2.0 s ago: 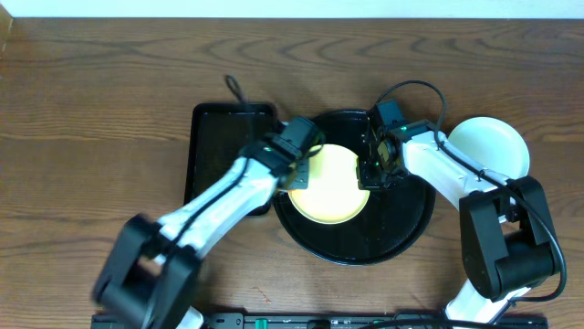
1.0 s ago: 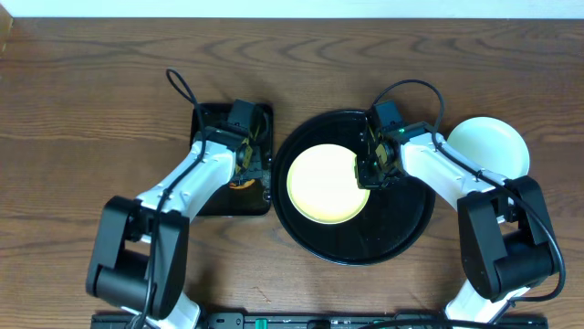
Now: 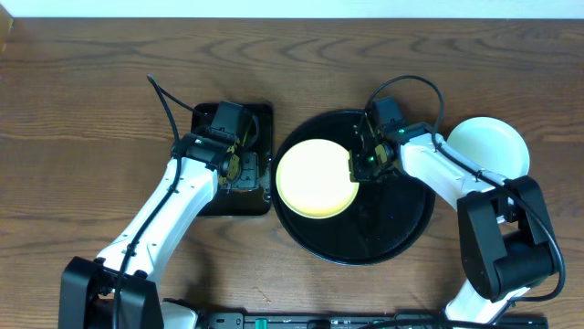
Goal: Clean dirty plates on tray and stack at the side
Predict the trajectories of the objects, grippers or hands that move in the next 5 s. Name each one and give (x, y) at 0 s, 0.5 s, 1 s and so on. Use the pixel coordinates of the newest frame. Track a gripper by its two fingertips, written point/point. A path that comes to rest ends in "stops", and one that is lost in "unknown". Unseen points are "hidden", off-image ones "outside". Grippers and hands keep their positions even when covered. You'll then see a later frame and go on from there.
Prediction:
yellow plate: (318, 178) (337, 163) (357, 148) (374, 131) (384, 110) (389, 109) (412, 117) (440, 126) (468, 136) (472, 142) (470, 146)
pale green plate: (487, 156) (487, 156) (487, 156) (487, 156) (487, 156) (487, 156) (483, 155) (479, 152) (474, 150) stops
robot's right gripper: (355, 173)/(355, 173) (376, 139)/(376, 139) (411, 124)/(411, 124) (411, 116)/(411, 116) (414, 102)/(414, 102) (417, 102)/(417, 102) (473, 111)/(473, 111) (537, 136)/(537, 136) (518, 143)/(527, 148) (495, 143)/(509, 151) (424, 148)/(465, 155)

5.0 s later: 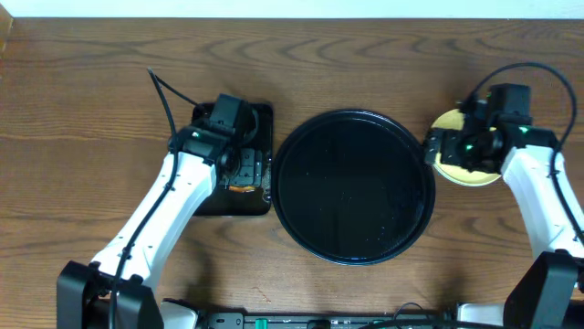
robot's left gripper: (213, 171)/(250, 173) (201, 170)/(242, 171) (180, 190)/(223, 190) (179, 190)/(223, 190) (179, 190)/(223, 190) (179, 190)/(223, 190) (179, 190)/(223, 190) (179, 190)/(223, 190) (179, 190)/(223, 190) (176, 193)/(220, 193) (151, 209)/(192, 198)
robot's right gripper: (424, 148)/(465, 155) (421, 151)/(469, 152) (427, 185)/(480, 182) (426, 206)/(477, 204) (426, 211)/(478, 209) (427, 184)/(480, 178) (419, 186)/(469, 179) (415, 191)/(464, 184) stops

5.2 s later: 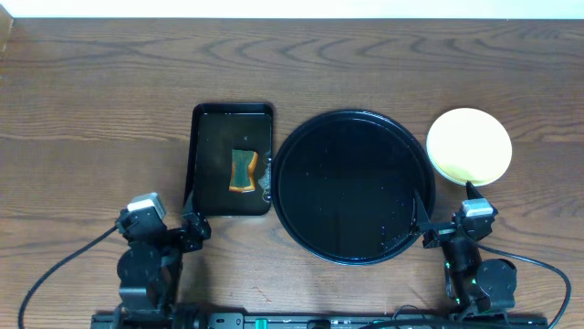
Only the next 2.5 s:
robot's left gripper: (152, 203)/(192, 193) (153, 186)/(192, 179) (159, 191)/(197, 185) stops

